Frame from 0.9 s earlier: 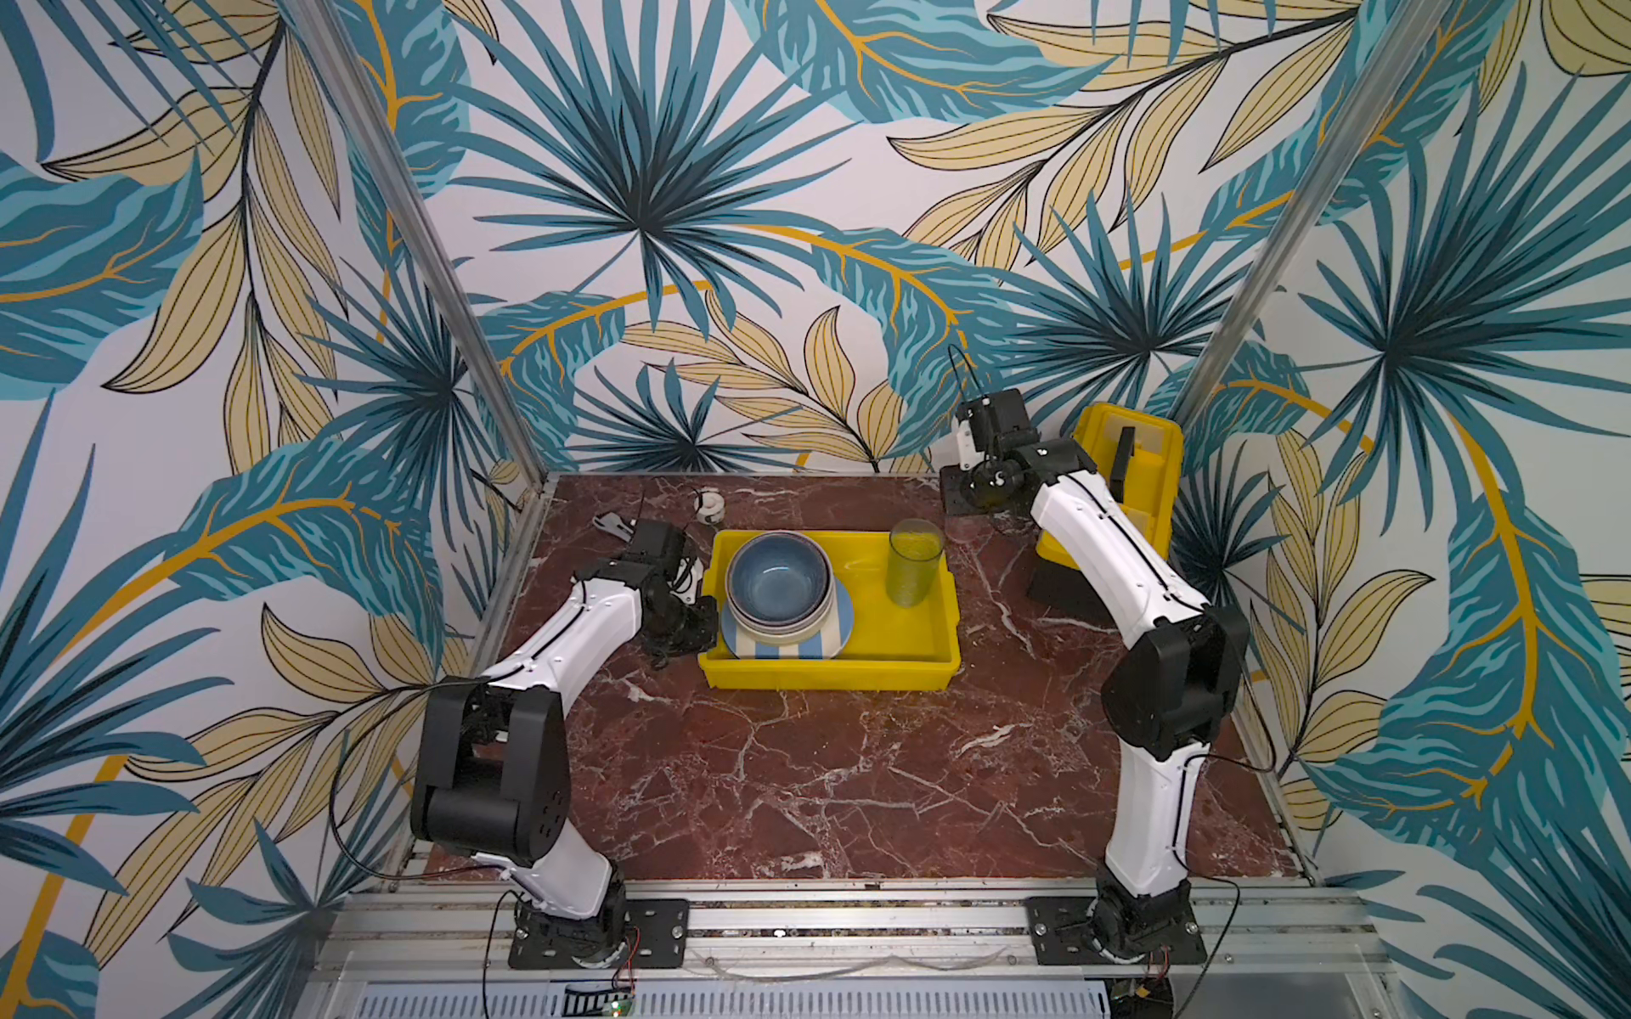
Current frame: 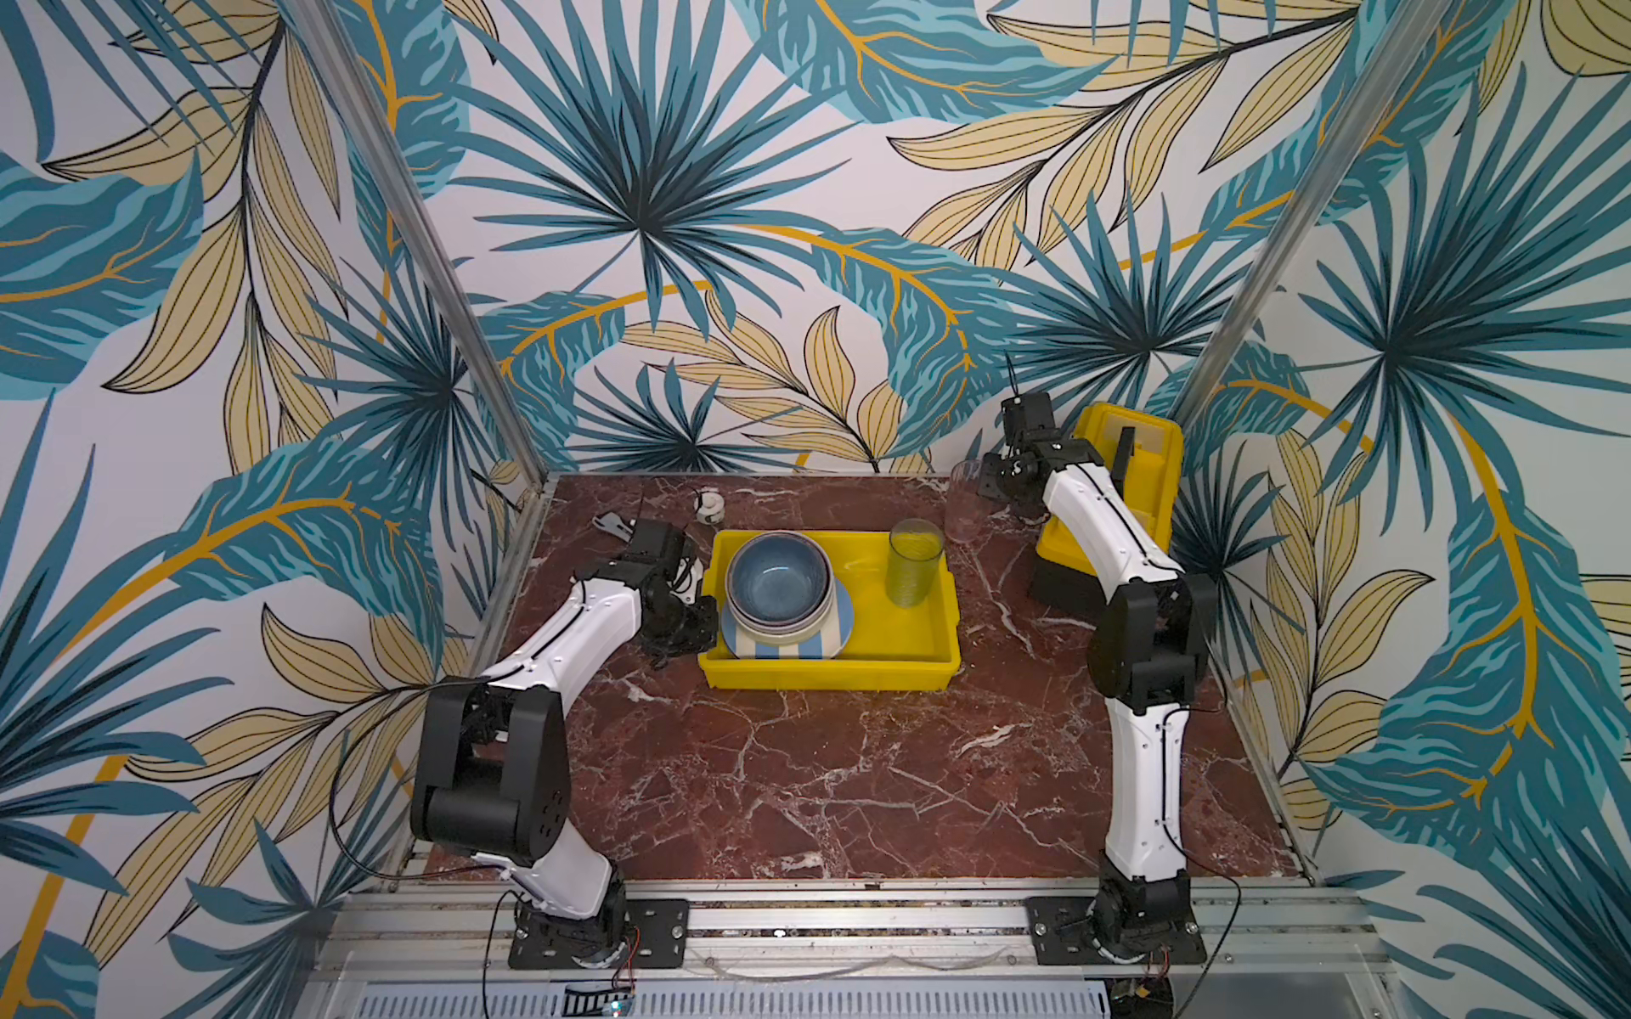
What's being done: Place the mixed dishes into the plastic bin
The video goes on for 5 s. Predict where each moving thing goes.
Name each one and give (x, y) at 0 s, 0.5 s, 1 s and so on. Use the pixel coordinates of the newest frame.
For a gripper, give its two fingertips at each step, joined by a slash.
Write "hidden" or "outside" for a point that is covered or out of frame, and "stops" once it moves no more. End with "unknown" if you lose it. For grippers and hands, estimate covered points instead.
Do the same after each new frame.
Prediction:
translucent orange cup: (1009, 507) (1009, 507) (1009, 507) (990, 507) (966, 507) (948, 569) (937, 608) (933, 614) (928, 621) stops
robot's right gripper: (990, 483)/(1013, 488) (987, 488)/(1006, 492) (992, 499)/(995, 499) (1021, 462)/(1024, 462) (1006, 497)/(1009, 496) (982, 566)/(986, 565) (964, 603)/(968, 602) (964, 605)/(967, 604) (954, 615)/(958, 614) (948, 622)/(951, 621) (945, 627)/(950, 626)

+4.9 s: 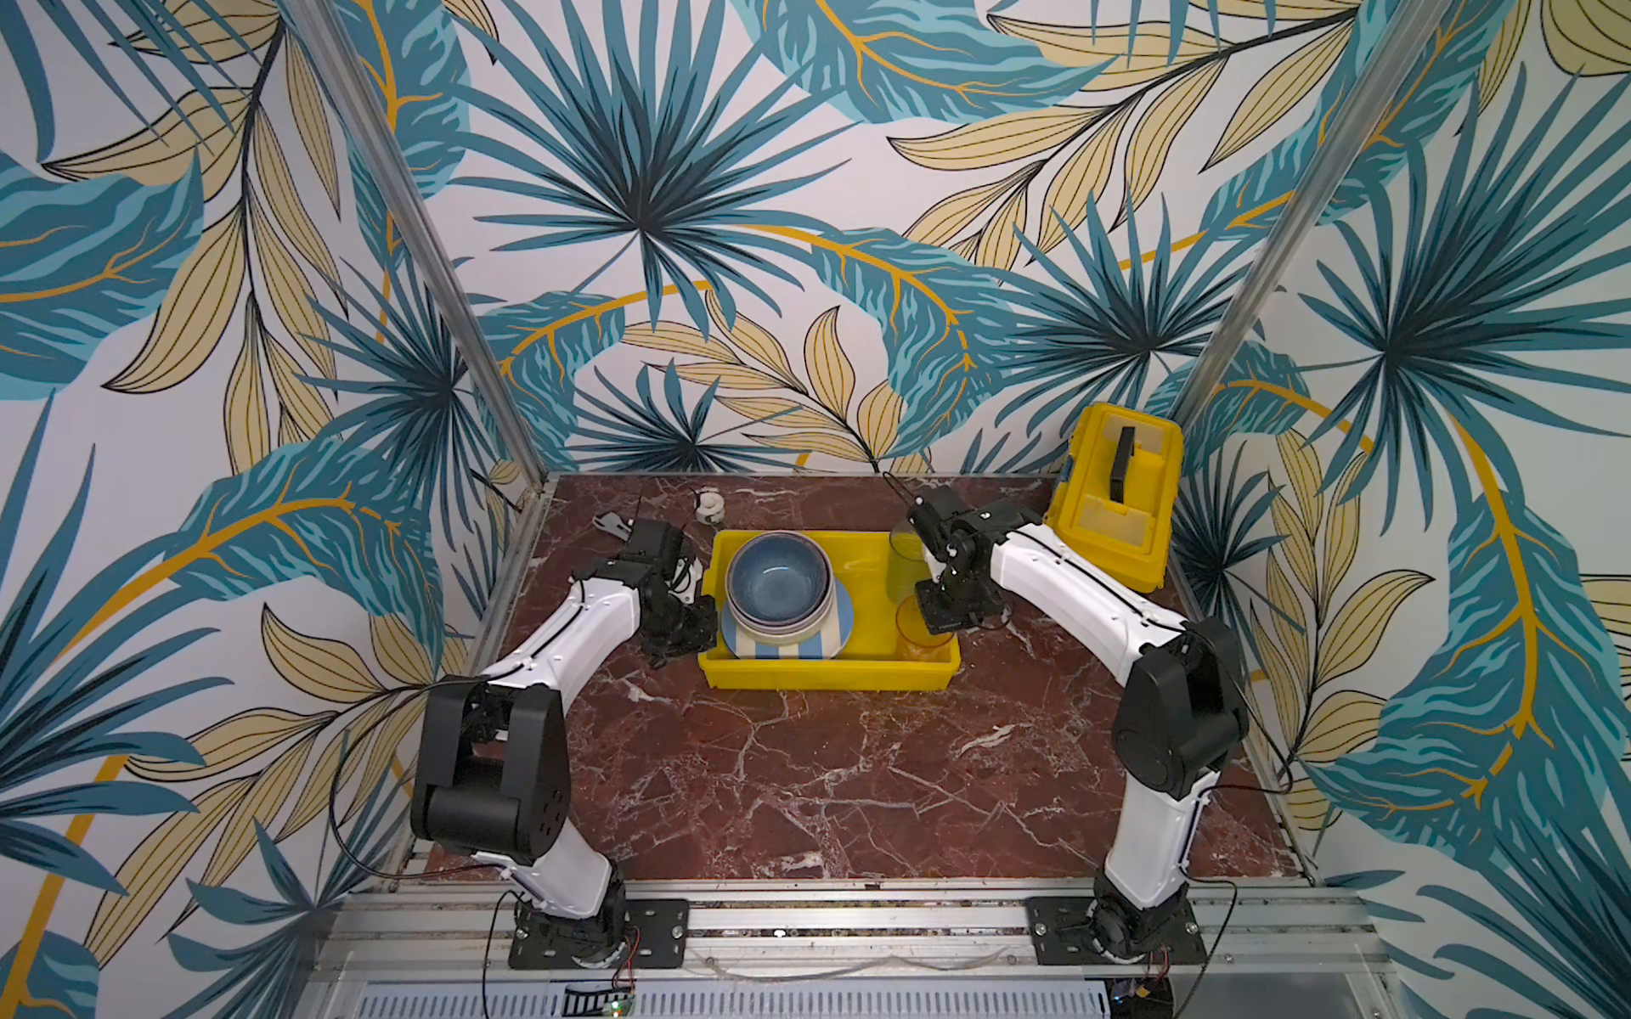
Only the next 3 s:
robot's left gripper: (709, 644)/(715, 643) (710, 644)/(716, 643) (710, 644)/(716, 643) (702, 629)/(722, 625) (649, 626)/(700, 617) (589, 635)/(656, 618) (580, 634)/(646, 620)
robot's right gripper: (946, 626)/(950, 626) (939, 632)/(957, 629) (942, 603)/(972, 598) (956, 578)/(1006, 573) (1032, 574)/(1106, 581) (1069, 616)/(1140, 632) (1060, 612)/(1125, 628)

